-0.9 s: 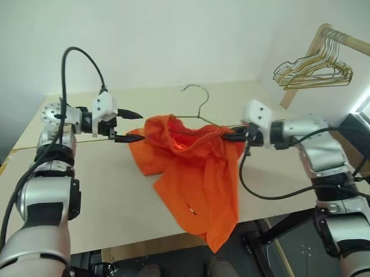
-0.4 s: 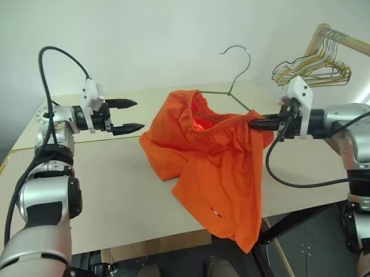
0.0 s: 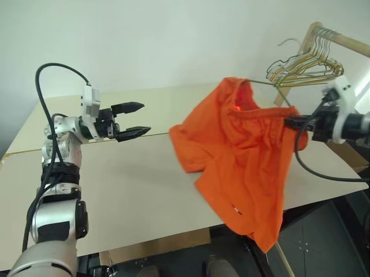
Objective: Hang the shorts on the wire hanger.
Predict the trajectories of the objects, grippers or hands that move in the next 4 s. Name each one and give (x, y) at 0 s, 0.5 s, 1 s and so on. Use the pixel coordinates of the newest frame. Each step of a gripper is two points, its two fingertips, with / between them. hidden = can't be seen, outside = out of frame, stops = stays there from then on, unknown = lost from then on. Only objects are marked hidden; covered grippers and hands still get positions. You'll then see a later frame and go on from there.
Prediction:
orange shorts: (241, 156) (280, 149) (311, 140) (318, 144) (315, 144) (314, 146) (313, 149) (312, 151) (327, 160)
wire hanger: (271, 93) (331, 100) hidden hidden hidden hidden hidden hidden hidden
left gripper: (145, 106)/(151, 128) (153, 89)/(164, 113) (158, 91)/(172, 111) (160, 96)/(174, 116) (167, 102)/(178, 125) (167, 104)/(177, 128) (166, 105)/(176, 129) (164, 106)/(174, 130) (137, 115)/(152, 135)
right gripper: (284, 120)/(284, 123) (321, 118)/(321, 122) (340, 101)/(340, 105) (343, 104)/(343, 108) (341, 113)/(341, 116) (346, 99)/(342, 106) (353, 81)/(343, 92) (360, 62)/(345, 78) (281, 76)/(257, 96)

